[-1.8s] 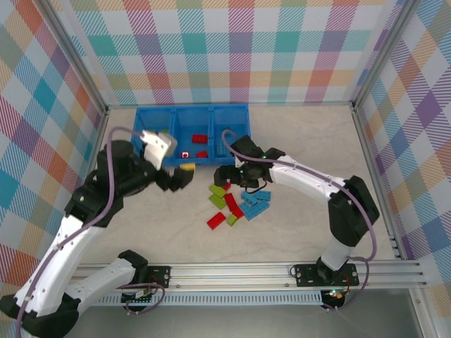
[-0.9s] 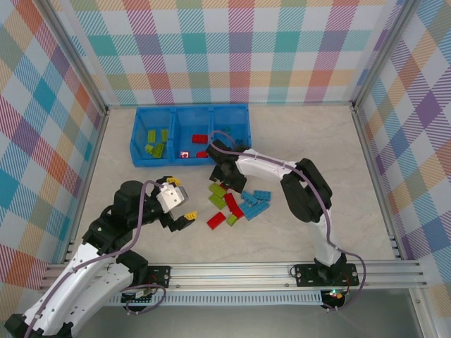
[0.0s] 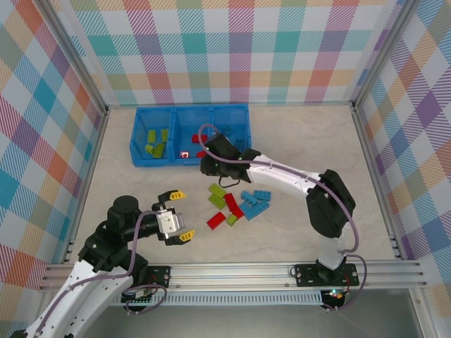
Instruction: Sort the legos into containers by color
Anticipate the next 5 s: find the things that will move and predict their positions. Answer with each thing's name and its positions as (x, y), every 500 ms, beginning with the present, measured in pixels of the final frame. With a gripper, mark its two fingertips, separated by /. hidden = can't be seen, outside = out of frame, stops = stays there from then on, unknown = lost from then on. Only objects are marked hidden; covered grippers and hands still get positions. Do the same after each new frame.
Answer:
robot's left gripper: (187, 198)/(194, 228) (182, 194)/(192, 223) (159, 181)/(179, 204) (159, 178)/(181, 198) (163, 181)/(186, 178) (187, 199)/(206, 187) (206, 192)/(219, 183) (208, 191)/(214, 187) (169, 157)/(175, 152) (138, 133)/(144, 128) (135, 132)/(146, 123)
robot's right gripper: (205, 166)/(212, 166) (177, 138)/(183, 136) (181, 135)/(190, 132) (184, 140)/(197, 133) (209, 151)/(225, 136) (233, 185)/(250, 165) (250, 207)/(268, 189) (246, 208)/(265, 191) (241, 203)/(259, 187) (240, 201)/(259, 186) (245, 195)/(267, 184)

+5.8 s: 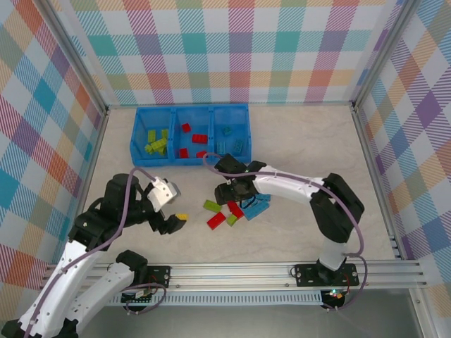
long red lego brick: (231, 202) (231, 202) (225, 190) hidden hidden (187, 136) stops
robot's left gripper: (174, 192)/(187, 215) (177, 198)/(188, 224) (179, 197)/(191, 223) (161, 186)/(181, 207) (159, 184)/(180, 204) (171, 189)/(188, 213) (194, 203)/(201, 229) (193, 202)/(200, 229) (192, 201)/(199, 228) (169, 184)/(189, 204) (165, 182)/(186, 201)
robot's right gripper: (222, 199)/(237, 195) (223, 201)/(233, 197) (218, 187)/(225, 184) (190, 141)/(196, 138) (185, 136)/(195, 131) (210, 145)/(221, 139) (243, 200)/(255, 194) (243, 197)/(250, 194) (234, 177)/(239, 175) (217, 137)/(222, 135) (221, 135)/(230, 133)

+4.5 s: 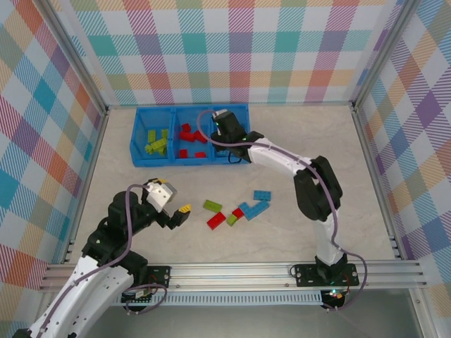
long green lego brick: (213, 206) (213, 206) (213, 206) (213, 206) (213, 206) (212, 206) (208, 206) hidden (157, 134) stops
robot's left gripper: (169, 184)/(189, 204) (165, 182)/(186, 201) (152, 179)/(179, 187) (181, 208)/(199, 191) (203, 213)/(218, 197) (208, 210)/(214, 205) (198, 198)/(203, 193) (148, 138)/(151, 133) (148, 128)/(155, 118) (156, 129)/(170, 121) (200, 192)/(213, 210)
robot's right gripper: (217, 136)/(222, 135) (221, 135)/(230, 133) (231, 156)/(248, 149) (241, 200)/(257, 193) (242, 203)/(258, 199) (242, 203)/(258, 199) (240, 210)/(257, 205) (237, 211)/(256, 206) (239, 211)/(258, 205) (235, 207)/(256, 202) (254, 194)/(278, 191)

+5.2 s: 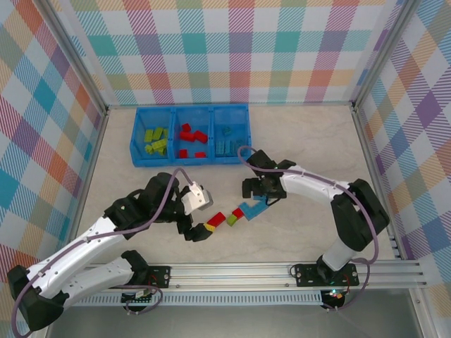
blue lego brick: (262, 195) (262, 195) hidden hidden (224, 149) stops
long red lego brick: (216, 220) (216, 220) (216, 220) (216, 220) (216, 220) (216, 220) hidden hidden hidden hidden (199, 145)
robot's left gripper: (205, 201)/(214, 228) (205, 215)/(204, 245) (203, 212)/(202, 243) (201, 210)/(202, 240) (201, 210)/(202, 240) (206, 197)/(218, 218) (210, 210)/(223, 221) (213, 218)/(218, 222) (200, 164)/(207, 166) (190, 131)/(197, 130) (188, 133)/(199, 132)
robot's right gripper: (249, 192)/(274, 192) (255, 194)/(269, 194) (228, 146)/(243, 145) (224, 138)/(237, 134) (219, 128)/(238, 123) (235, 159)/(257, 152) (252, 198)/(272, 193) (251, 199)/(272, 195) (249, 197)/(269, 194) stops

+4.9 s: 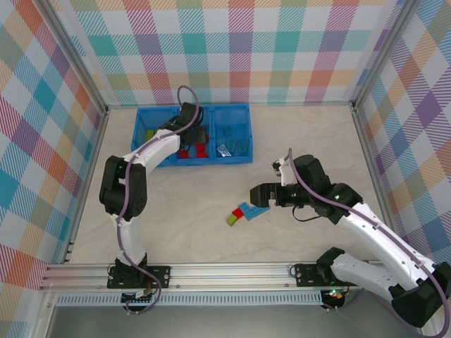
blue lego brick: (261, 208) (261, 208) (261, 208) (261, 209) hidden hidden hidden hidden (235, 144) stops
blue lego brick: (247, 211) (247, 211) (247, 211) (247, 211) (247, 211) (247, 211) (247, 211) (247, 211) (247, 210) (246, 203) (245, 196)
robot's left gripper: (189, 134)/(200, 134) (195, 141)/(207, 150) (207, 199)/(208, 221) (205, 201)/(204, 226) (204, 209)/(198, 238) (203, 198)/(204, 227) (190, 173)/(205, 198) (186, 170)/(204, 193) (200, 193)/(203, 223) (203, 200)/(202, 229) (204, 200)/(202, 229)
robot's right gripper: (250, 196)/(269, 194) (261, 197)/(285, 202) (255, 204)/(278, 216) (256, 204)/(271, 213) (265, 207)/(272, 211) (231, 149)/(239, 150) (228, 135)/(236, 135) (229, 130)/(240, 129) (247, 203)/(261, 196) (245, 220)/(258, 213) (248, 213)/(254, 211)

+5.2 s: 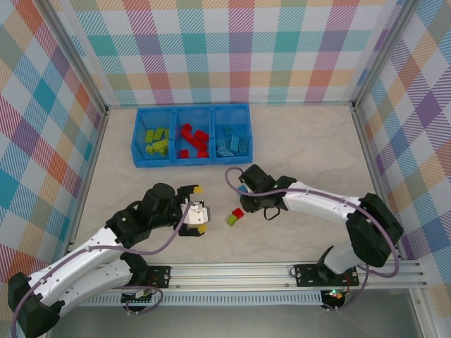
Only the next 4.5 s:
blue lego brick: (245, 194) hidden hidden (227, 130) stops
small green lego brick: (231, 220) (231, 220) (231, 220) (231, 220) (231, 220) hidden hidden hidden hidden (152, 141)
robot's left gripper: (202, 193)/(205, 222) (180, 162)/(202, 181) (168, 156)/(194, 172) (170, 158)/(196, 174) (217, 202)/(235, 217) (227, 217)/(237, 225) (229, 215)/(234, 219) (175, 141)/(181, 141) (151, 136)/(160, 134) (151, 122)/(164, 120)
robot's right gripper: (246, 203)/(252, 200) (226, 140)/(232, 139) (222, 125)/(234, 123) (240, 155)/(256, 151) (253, 202)/(272, 196) (254, 207)/(273, 203) (256, 210)/(275, 206) (254, 200)/(272, 196) (254, 200)/(272, 197) (246, 209)/(268, 206)

